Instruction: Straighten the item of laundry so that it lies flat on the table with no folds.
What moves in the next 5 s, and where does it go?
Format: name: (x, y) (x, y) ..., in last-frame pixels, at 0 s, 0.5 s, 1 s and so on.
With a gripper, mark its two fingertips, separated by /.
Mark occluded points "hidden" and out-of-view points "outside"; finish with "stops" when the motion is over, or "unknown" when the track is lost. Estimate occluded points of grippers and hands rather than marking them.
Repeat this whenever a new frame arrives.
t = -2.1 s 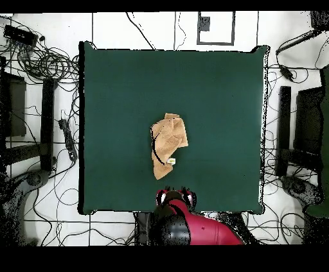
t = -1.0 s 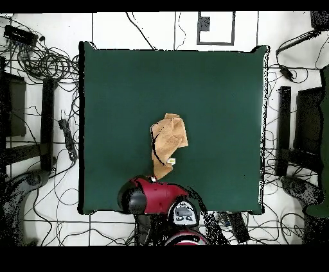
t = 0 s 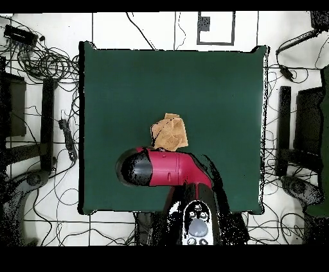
tan towel: (168, 142) (168, 142) (167, 144) (167, 144) (167, 144) (171, 144) (186, 147) (198, 151) (196, 151) (199, 159) (203, 162)
gripper: (153, 154)/(164, 153) (159, 149)/(169, 148) (159, 150)/(169, 149) (159, 150)/(169, 149) (164, 149)/(164, 149) (167, 150)/(167, 150) (186, 158)/(186, 158) (200, 167)/(200, 167) (189, 162)/(198, 162) (190, 173)/(199, 176) (197, 184)/(197, 184)

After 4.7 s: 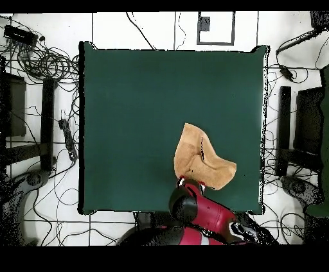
tan towel: (200, 161) (205, 163) (207, 162) stops
gripper: (193, 178)/(196, 179) (200, 186)/(200, 186) (213, 197)/(223, 201) (222, 203)/(231, 208) (213, 190)/(224, 194) (210, 176)/(222, 180) (216, 160)/(227, 162) (201, 156)/(212, 158) (185, 149)/(196, 150) (183, 142)/(194, 143) (179, 141)/(190, 142)

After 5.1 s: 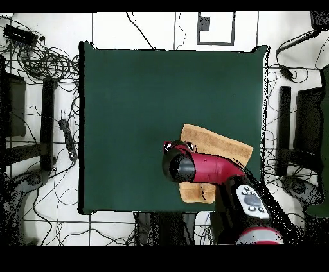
tan towel: (209, 161) (209, 161) (209, 161) (209, 161) (209, 161) (208, 161) (207, 160) (206, 159) (200, 156) (184, 149) (175, 144)
gripper: (174, 143)/(184, 144) (169, 145)/(179, 146) (169, 145)/(179, 146) (176, 145)/(186, 145) (176, 146)/(186, 146) (179, 145)/(183, 145) (180, 145)/(180, 145) (179, 145)/(179, 145) (171, 141)/(171, 141) (147, 137)/(147, 137) (140, 134)/(140, 134)

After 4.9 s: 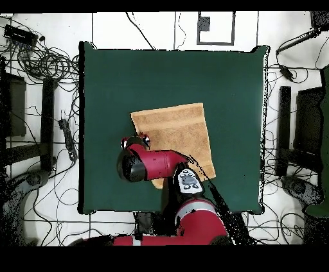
tan towel: (175, 144) (180, 145) (183, 146) (184, 147) (184, 147) (184, 147) (183, 149) stops
gripper: (139, 134)/(139, 134) (169, 133)/(169, 133) (193, 138)/(203, 138) (190, 139)/(200, 138) (184, 147)/(194, 147) (165, 168)/(175, 170) (158, 184)/(167, 187) (157, 188)/(166, 192) (156, 189)/(165, 193) (151, 194)/(160, 199) (145, 194)/(155, 199)

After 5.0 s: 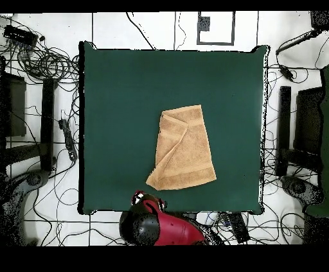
tan towel: (182, 150) (182, 150) (182, 150) (182, 150) (182, 150) (181, 150) (180, 150) (178, 151) (178, 151) (171, 157) (162, 165)
gripper: (146, 193)/(155, 198) (148, 185)/(158, 189) (150, 179)/(158, 183) (149, 176)/(158, 181) (147, 174)/(156, 178) (151, 174)/(151, 175) (149, 172)/(150, 174) (141, 168)/(148, 174) (141, 168)/(148, 174) (133, 168)/(140, 175) (118, 181)/(125, 188)

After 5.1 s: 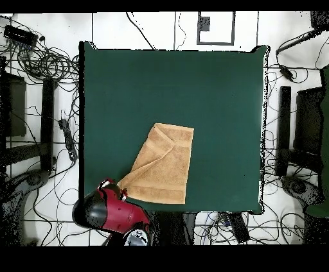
gripper: (118, 181)/(125, 188) (140, 173)/(147, 179) (143, 173)/(151, 179) (139, 169)/(147, 174) (143, 164)/(152, 170) (160, 152)/(170, 156) (154, 140)/(164, 143) (151, 140)/(160, 143) (151, 145)/(161, 148) (160, 149)/(169, 152) (162, 154)/(171, 158)

